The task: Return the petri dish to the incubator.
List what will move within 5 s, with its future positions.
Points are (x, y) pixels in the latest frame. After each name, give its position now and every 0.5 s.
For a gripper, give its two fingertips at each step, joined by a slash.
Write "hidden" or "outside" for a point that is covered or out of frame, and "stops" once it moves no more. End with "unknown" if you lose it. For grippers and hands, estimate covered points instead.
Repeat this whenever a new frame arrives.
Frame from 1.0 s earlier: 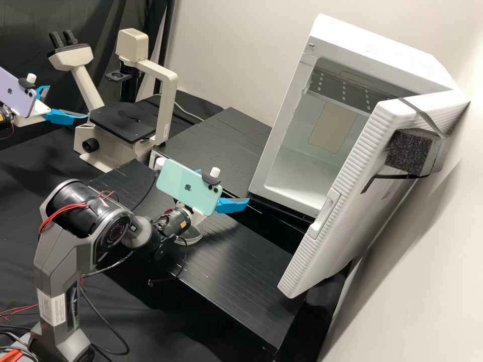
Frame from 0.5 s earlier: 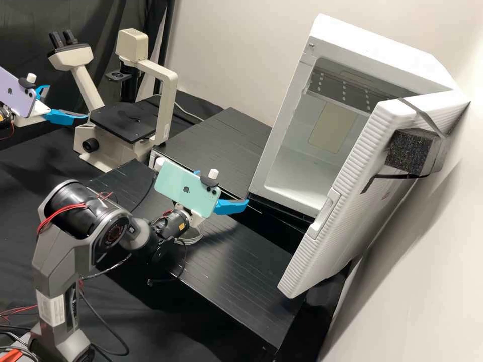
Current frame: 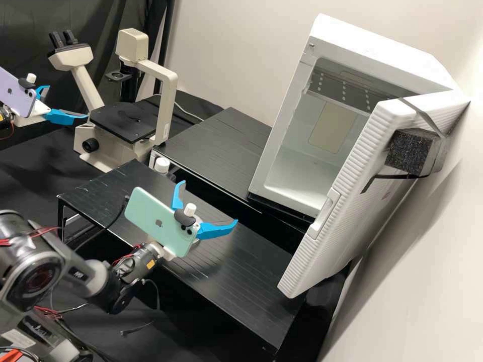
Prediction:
clear petri dish: (183, 228) (183, 228) (183, 228) (183, 228) (183, 228) (183, 228) (183, 228) (183, 227) (208, 232) (265, 234) (306, 201)
robot's right gripper: (230, 223)/(184, 187) (217, 239)/(164, 212) (208, 257)/(156, 230) (208, 252)/(156, 225) (209, 248)/(155, 225) (201, 240)/(163, 225) (200, 241)/(163, 225) (200, 241)/(163, 225) (217, 241)/(181, 221) (286, 249)/(259, 218) (322, 212)/(293, 184)

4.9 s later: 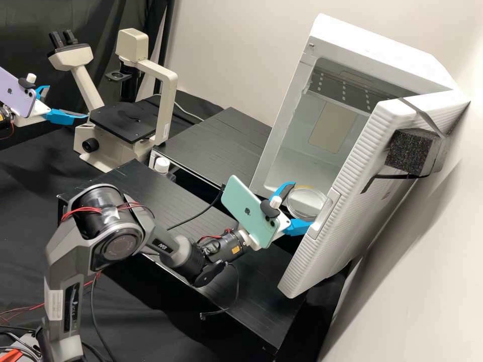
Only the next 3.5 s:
clear petri dish: (306, 203) (309, 193) (311, 188) (314, 184) (317, 184) (320, 186) (321, 189) (319, 190)
robot's right gripper: (321, 217)/(292, 188) (325, 206)/(297, 181) (318, 201)/(291, 179) (323, 195)/(296, 175) (328, 199)/(302, 177) (329, 202)/(302, 179) (334, 209)/(296, 177) (331, 209)/(292, 177)

